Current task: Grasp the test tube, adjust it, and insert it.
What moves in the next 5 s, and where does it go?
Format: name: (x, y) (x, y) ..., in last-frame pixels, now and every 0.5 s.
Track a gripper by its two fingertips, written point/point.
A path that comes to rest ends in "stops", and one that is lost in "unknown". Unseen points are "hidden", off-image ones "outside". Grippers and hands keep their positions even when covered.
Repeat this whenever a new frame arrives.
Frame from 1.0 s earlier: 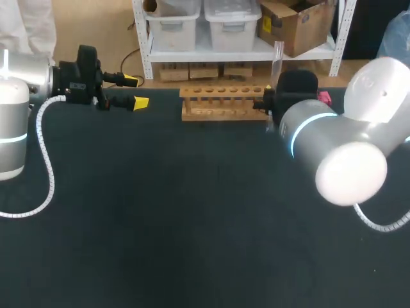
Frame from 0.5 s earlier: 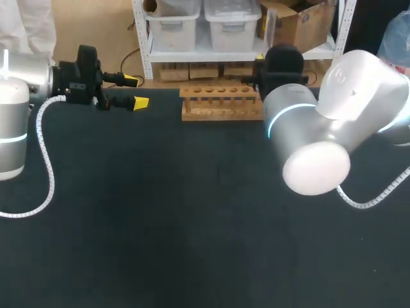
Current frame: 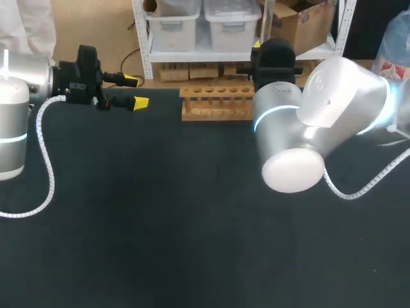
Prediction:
clear glass test tube: (263, 43) (254, 43) (252, 50) (252, 51) (252, 52) (252, 55) (251, 57) (250, 63) (248, 68) (247, 75) (247, 78)
right gripper: (258, 41)/(267, 41) (249, 40)/(260, 40) (247, 46)/(257, 46) (247, 47)/(257, 47) (247, 48)/(257, 48) (248, 51)/(258, 51) (247, 53)/(256, 54) (245, 58)/(255, 59) (243, 64)/(253, 64) (242, 71)/(252, 71) (242, 74)/(252, 75)

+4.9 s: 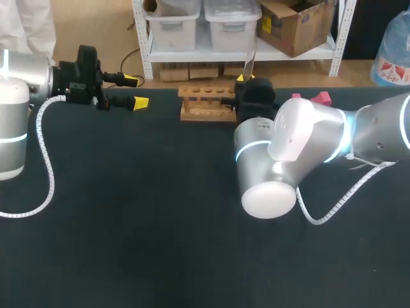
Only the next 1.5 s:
right gripper: (242, 74)/(252, 74) (241, 75)/(251, 75) (232, 72)/(261, 75) (230, 71)/(266, 75)

